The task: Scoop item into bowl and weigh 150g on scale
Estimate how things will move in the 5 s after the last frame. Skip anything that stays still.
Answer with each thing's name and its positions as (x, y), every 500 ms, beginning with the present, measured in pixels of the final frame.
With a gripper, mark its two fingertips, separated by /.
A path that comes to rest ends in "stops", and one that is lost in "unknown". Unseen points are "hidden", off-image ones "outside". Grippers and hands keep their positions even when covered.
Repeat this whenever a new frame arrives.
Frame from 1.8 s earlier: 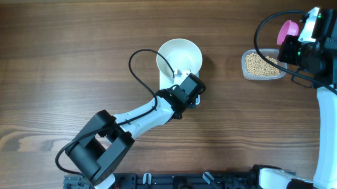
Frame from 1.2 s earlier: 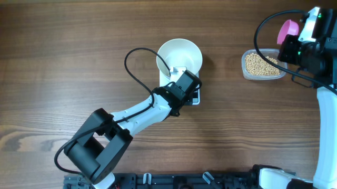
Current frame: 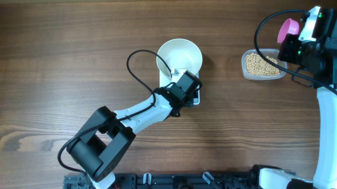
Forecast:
pink scoop: (289, 33) (289, 33) (289, 33) (289, 33) (289, 33) (289, 33) (289, 33) (289, 36) (288, 38) (285, 42) (283, 42)
robot's left gripper: (184, 94)/(184, 94) (183, 95)/(183, 95) (183, 95)/(183, 95) (183, 95)/(183, 95) (184, 94)/(184, 94) (184, 94)/(184, 94) (185, 98)/(185, 98) (175, 82)/(175, 82) (59, 93)/(83, 72) (43, 102)/(63, 78) (49, 98)/(69, 76)
robot's right gripper: (289, 45)/(289, 45) (289, 45)/(289, 45) (289, 45)/(289, 45) (289, 45)/(289, 45) (289, 45)/(289, 45) (289, 45)/(289, 45) (289, 45)/(289, 45) (288, 47)/(289, 48) (288, 50)/(288, 50) (285, 52)/(285, 52) (284, 52)/(284, 52)

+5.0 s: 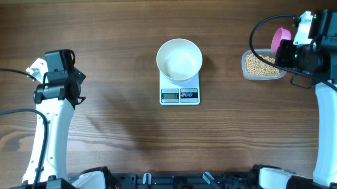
pink scoop: (283, 42) (280, 44) (280, 41) (285, 41) (287, 42) (289, 37) (291, 29) (290, 34) (288, 40) (288, 43) (287, 46)
robot's left gripper: (49, 98)/(69, 76) (49, 96)/(68, 75) (55, 94)/(75, 73) (76, 90)/(93, 70) (77, 90)/(94, 70) (77, 90)/(94, 70) (77, 90)/(94, 71) (111, 89)/(129, 76) (144, 103)/(164, 103) (140, 103)/(161, 102) (139, 103)/(161, 102)
robot's right gripper: (284, 52)/(284, 52) (281, 52)/(281, 52) (281, 50)/(281, 50) (285, 53)/(285, 53) (287, 51)/(287, 51) (288, 49)/(288, 49) (292, 33)/(292, 33) (289, 44)/(289, 44) (287, 50)/(288, 50) (287, 52)/(287, 52) (287, 53)/(287, 53)

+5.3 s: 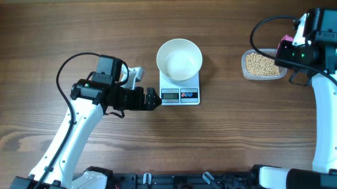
pink scoop: (286, 48) (288, 37) (286, 37) (282, 42) (271, 51) (270, 58) (273, 60) (274, 63) (272, 64) stops
robot's right gripper: (286, 56)/(286, 56) (287, 42)/(288, 42) (286, 45)/(286, 45) (283, 49)/(284, 49) (275, 59)/(275, 59) (275, 64)/(276, 64) (278, 68)/(278, 68) (274, 69)/(274, 69) (269, 71)/(269, 71) (274, 73)/(274, 73) (273, 72)/(274, 72)

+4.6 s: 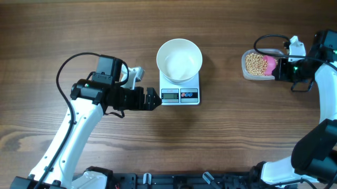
robot's right gripper: (273, 73)/(273, 73) (274, 72)/(274, 72) (274, 72)/(274, 72) (270, 72)/(271, 72) (268, 73)/(269, 73) (264, 74)/(264, 74) (265, 75)/(265, 75) (264, 74)/(264, 74) (269, 74)/(269, 74) stops

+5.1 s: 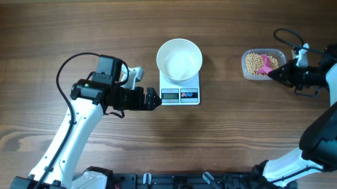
pink scoop: (264, 65) (269, 65) (274, 66) (279, 66) (277, 61) (278, 56) (276, 48) (269, 40) (243, 35) (211, 37) (206, 38)
robot's right gripper: (269, 75)/(269, 75) (276, 76)/(276, 76) (282, 77)/(282, 77) (289, 79)/(289, 80) (289, 76)/(289, 76) (290, 72)/(290, 72) (292, 67)/(292, 67) (279, 59)/(279, 59) (255, 53)/(255, 53) (228, 51)/(228, 51) (211, 52)/(211, 52)

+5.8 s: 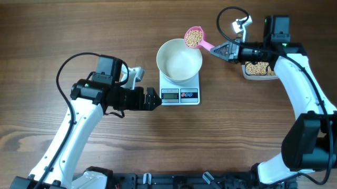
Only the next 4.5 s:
pink scoop: (197, 39) (187, 44) (192, 51) (193, 48) (190, 47) (202, 41) (239, 27) (261, 43) (279, 56) (281, 57)
robot's right gripper: (211, 51)/(211, 51) (201, 56)/(201, 56) (203, 64)/(203, 64) (205, 60)/(205, 60) (198, 63)/(198, 63) (199, 57)/(199, 56) (246, 43)/(246, 43) (278, 63)/(278, 63) (283, 68)/(283, 68) (282, 70)/(283, 70)

